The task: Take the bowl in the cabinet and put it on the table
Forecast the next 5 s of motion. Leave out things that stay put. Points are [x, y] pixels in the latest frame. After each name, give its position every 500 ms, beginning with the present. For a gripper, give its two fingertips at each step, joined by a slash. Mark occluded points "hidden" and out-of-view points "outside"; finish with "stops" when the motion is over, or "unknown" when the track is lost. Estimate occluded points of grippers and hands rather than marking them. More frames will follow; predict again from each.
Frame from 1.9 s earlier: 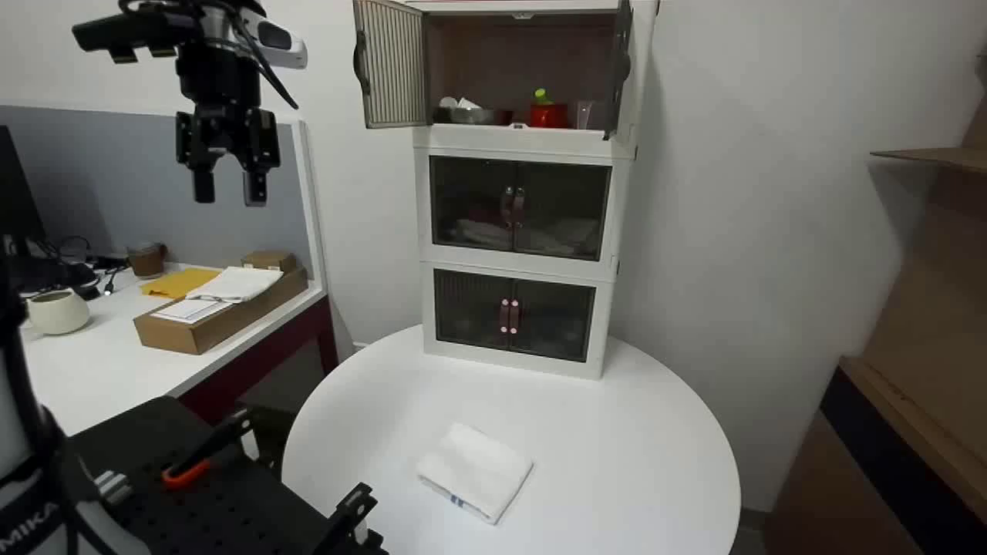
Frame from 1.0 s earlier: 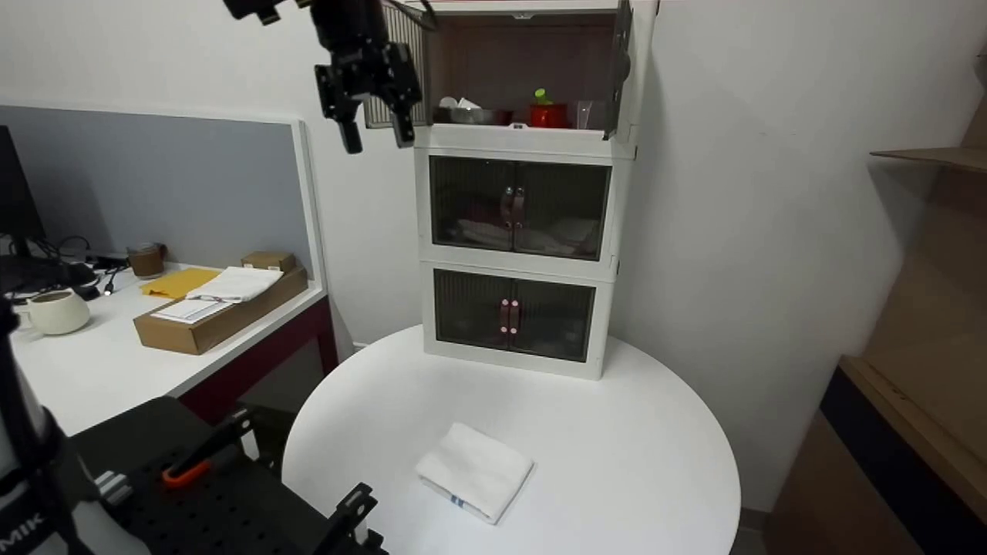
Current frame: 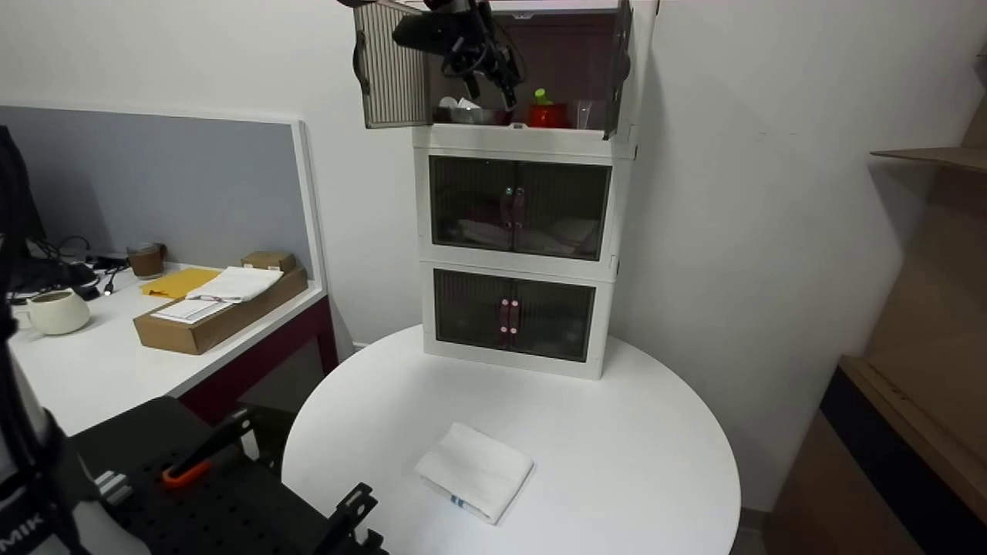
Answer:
metal bowl with food items: [472, 116] [472, 116] [472, 116] [472, 115] [473, 110] [480, 91] [483, 78] [462, 106] [419, 186] [409, 285] [448, 351]
gripper: [511, 107]/[478, 98] [515, 102]/[486, 86] [507, 121]/[482, 103] [505, 122]/[493, 113] [501, 119]/[498, 117] [516, 85]/[513, 83] [521, 69]/[518, 67] [518, 81]/[514, 79] [452, 181]/[447, 178] [464, 286]/[459, 284] [505, 313]/[501, 310]

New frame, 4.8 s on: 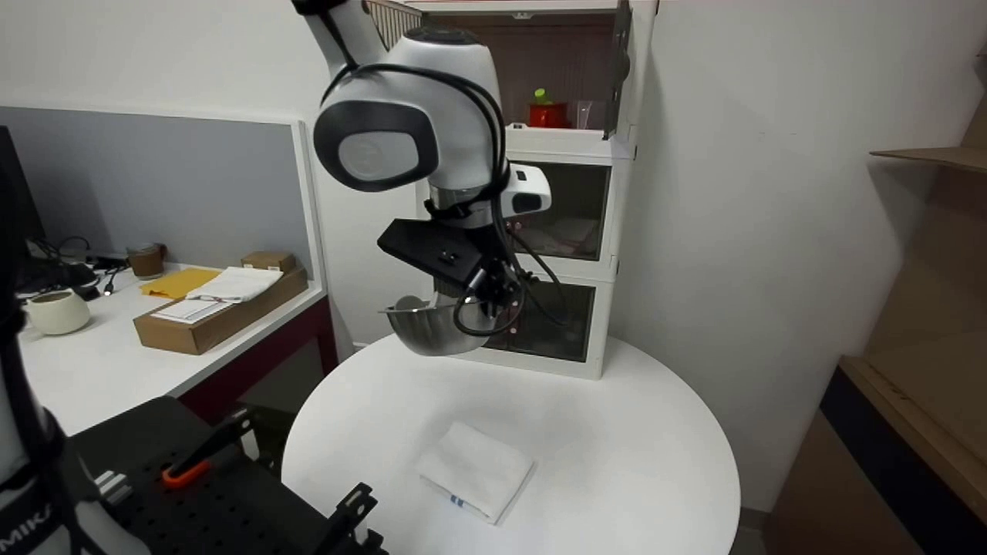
metal bowl with food items: [440, 325] [460, 389] [481, 453] [532, 465] [552, 452] [549, 437] [541, 429] [546, 431] [555, 435] [564, 436] [566, 435]
gripper: [494, 314]/[490, 312] [517, 338]/[512, 335] [539, 446]/[534, 444] [591, 471]/[586, 469] [611, 465]/[606, 462] [602, 425]/[597, 424] [598, 408]/[582, 401] [603, 417]/[573, 401] [609, 451]/[568, 422] [590, 439]/[548, 409] [513, 399]/[465, 380]

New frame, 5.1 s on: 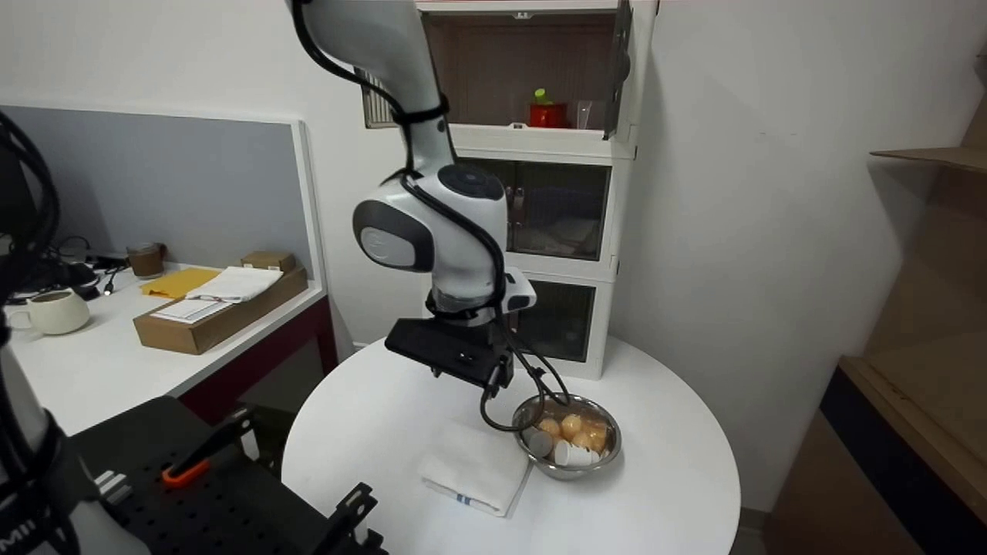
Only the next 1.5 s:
gripper: [492, 394]/[443, 375] [489, 321]/[441, 304] [491, 277]/[439, 266] [484, 153]/[429, 141]

